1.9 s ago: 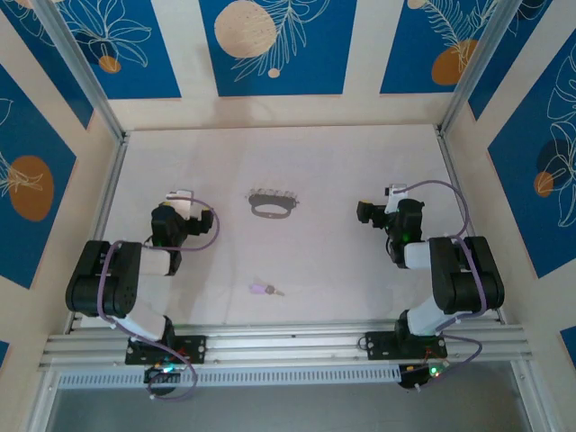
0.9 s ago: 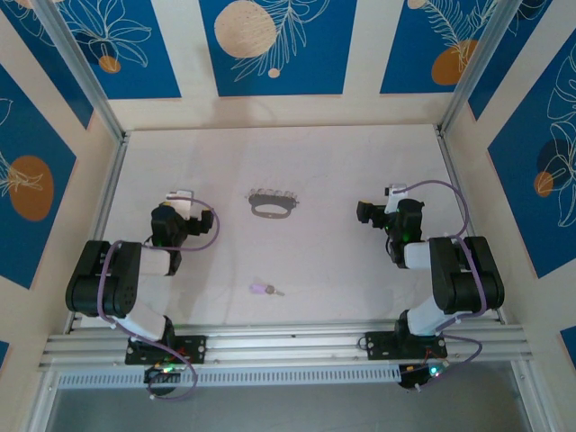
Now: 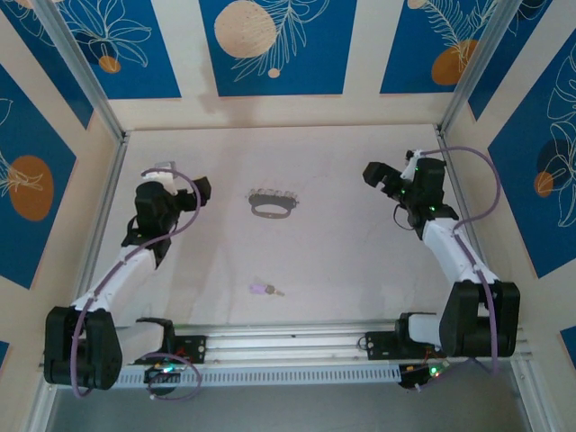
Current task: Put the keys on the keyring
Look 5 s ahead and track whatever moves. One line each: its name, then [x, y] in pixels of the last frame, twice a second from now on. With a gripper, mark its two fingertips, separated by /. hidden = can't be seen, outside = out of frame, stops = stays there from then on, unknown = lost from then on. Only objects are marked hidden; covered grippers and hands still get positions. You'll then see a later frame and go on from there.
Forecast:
metal key holder with rings: [272, 203] [272, 203] [272, 203] [272, 203] [272, 203] [272, 203] [271, 203] [273, 206] [280, 208] [291, 209] [296, 203]
robot's left gripper: [173, 183]/[203, 179] [215, 209]/[242, 204] [231, 208]/[256, 202] [234, 204]/[259, 198] [236, 202]/[260, 197] [236, 201]/[260, 195] [238, 202]/[262, 197] [239, 203]/[263, 197] [243, 207]/[267, 204] [243, 210]/[266, 206] [255, 166]/[277, 169]
robot's right gripper: [368, 168]/[392, 180] [316, 205]/[331, 211] [292, 200]/[300, 202] [289, 206]/[295, 207] [295, 207]/[301, 207] [293, 202]/[299, 202] [293, 201]/[297, 201] [295, 204]/[295, 204] [303, 233]/[304, 233] [302, 215]/[302, 215] [310, 170]/[310, 170]

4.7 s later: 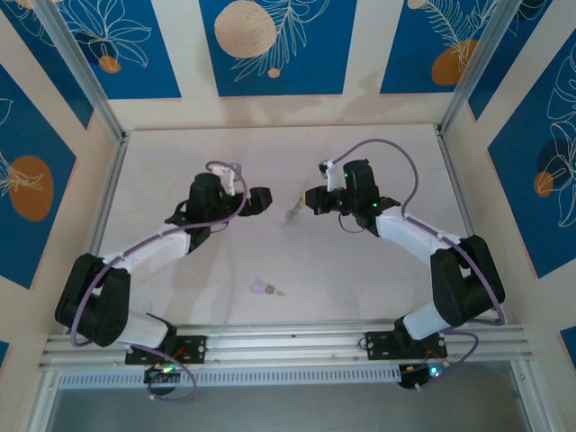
metal key holder with rings: [295, 210] [296, 199] [297, 188] [304, 197] [294, 188] [292, 187] [292, 188] [294, 189] [298, 192] [296, 179] [295, 177]
robot's left gripper: [247, 195]/[271, 193] [263, 161]/[281, 166] [279, 167]/[288, 171] [290, 162]/[294, 164] [292, 162]/[294, 164] [294, 166]/[296, 167] [297, 169]/[298, 170] [298, 170]/[298, 170] [297, 170]/[297, 170] [296, 160]/[296, 160] [294, 153]/[294, 153]
robot's right gripper: [304, 195]/[304, 195] [309, 164]/[309, 164] [302, 165]/[303, 165] [302, 169]/[302, 169] [302, 168]/[302, 168] [301, 169]/[301, 169] [301, 169]/[301, 169] [302, 169]/[302, 168] [335, 159]/[339, 160] [325, 168]/[330, 168] [316, 169]/[319, 167]

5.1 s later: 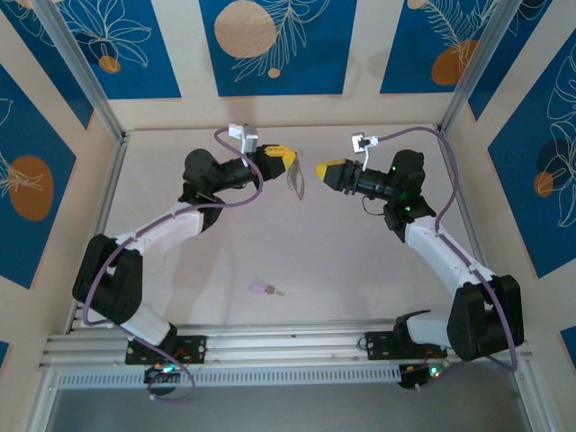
metal key holder with rings: [295, 176] [300, 184] [304, 197] [305, 205] [305, 201] [307, 194] [309, 186] [309, 184] [308, 185] stops
robot's left gripper: [294, 154]/[294, 154] [302, 161]/[302, 161] [303, 176]/[303, 176] [302, 178]/[302, 178] [302, 177]/[302, 177] [289, 159]/[293, 168] [293, 152]/[296, 158] [300, 155]/[302, 161] [304, 158]/[305, 161] [307, 164]/[307, 164] [312, 163]/[312, 163]
robot's right gripper: [316, 168]/[319, 165] [322, 171]/[325, 166] [317, 173]/[319, 167] [307, 177]/[308, 174] [305, 178]/[305, 178] [312, 169]/[312, 169] [316, 159]/[316, 159] [310, 160]/[310, 159] [308, 160]/[308, 160] [320, 157]/[323, 155] [336, 169]/[340, 163]

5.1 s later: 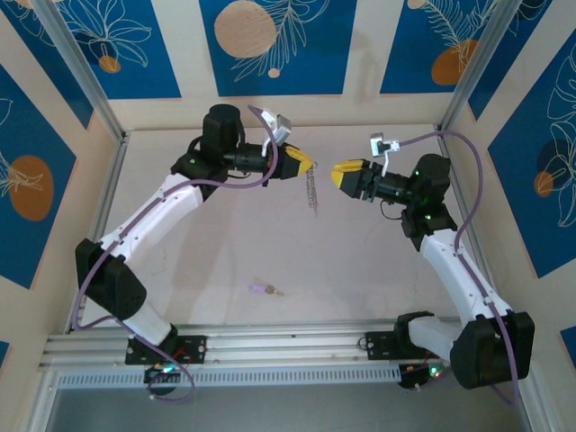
metal key holder with rings: [311, 189] [305, 208] [301, 208] [304, 205] [304, 198] [305, 191] [305, 189] [304, 191] [305, 190] [308, 187] [311, 188]
robot's left gripper: [311, 165]/[311, 165] [307, 183]/[307, 183] [306, 184]/[306, 184] [306, 182]/[306, 183] [292, 166]/[299, 175] [295, 157]/[301, 165] [299, 159]/[304, 165] [303, 163]/[305, 166] [305, 163]/[307, 164] stops
robot's right gripper: [331, 173]/[334, 167] [314, 178]/[315, 172] [310, 182]/[311, 178] [308, 183]/[308, 182] [310, 176]/[310, 176] [311, 166]/[311, 165] [311, 163]/[311, 163] [311, 163]/[311, 163] [310, 164]/[310, 163] [317, 163]/[318, 161] [328, 175]/[330, 171]

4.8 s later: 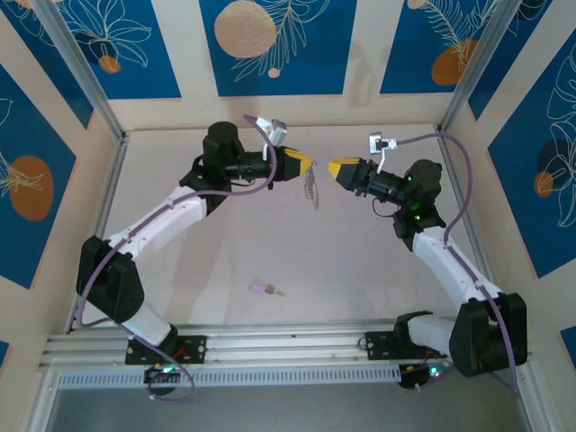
metal key holder with rings: [311, 185] [310, 192] [310, 198] [309, 204] [308, 201] [307, 198] [309, 194] [307, 193] [310, 190] stops
robot's left gripper: [311, 163]/[311, 163] [310, 170]/[310, 171] [310, 180]/[310, 180] [310, 182]/[310, 182] [311, 181]/[311, 181] [301, 165]/[306, 176] [304, 156]/[310, 166] [309, 157]/[312, 165] [312, 161]/[314, 165] [314, 163]/[314, 163] [318, 158]/[318, 158]
robot's right gripper: [329, 165]/[331, 162] [323, 183]/[325, 178] [316, 182]/[317, 178] [314, 181]/[315, 178] [312, 182]/[312, 182] [315, 175]/[315, 175] [319, 166]/[319, 166] [318, 165]/[318, 165] [316, 165]/[316, 165] [318, 165]/[319, 163] [328, 178]/[331, 172]

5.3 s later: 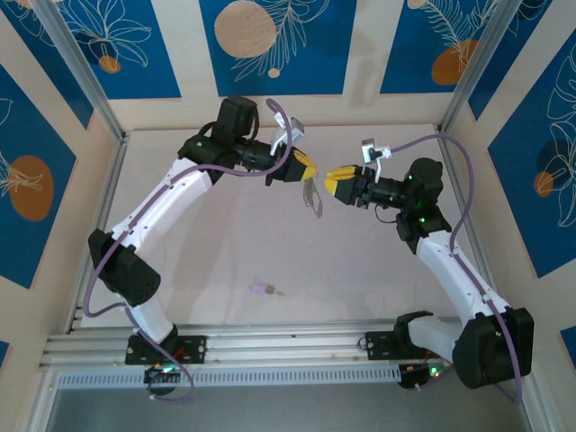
metal key holder with rings: [311, 194] [310, 207] [310, 201] [311, 195] [310, 195] [311, 202] [311, 199] [312, 194] [313, 188] stops
robot's left gripper: [316, 172]/[316, 172] [315, 179]/[315, 179] [316, 176]/[316, 176] [317, 172]/[317, 172] [317, 171]/[317, 171] [318, 171]/[318, 171] [316, 162]/[319, 170] [308, 153]/[313, 162] [310, 153]/[312, 160] [313, 155]/[315, 161] [316, 159]/[316, 160]
robot's right gripper: [325, 181]/[327, 175] [316, 180]/[317, 176] [315, 177]/[315, 176] [315, 175]/[316, 172] [315, 174]/[316, 171] [317, 173]/[317, 172] [318, 171]/[318, 171] [319, 168]/[320, 167] [322, 162]/[322, 162] stops

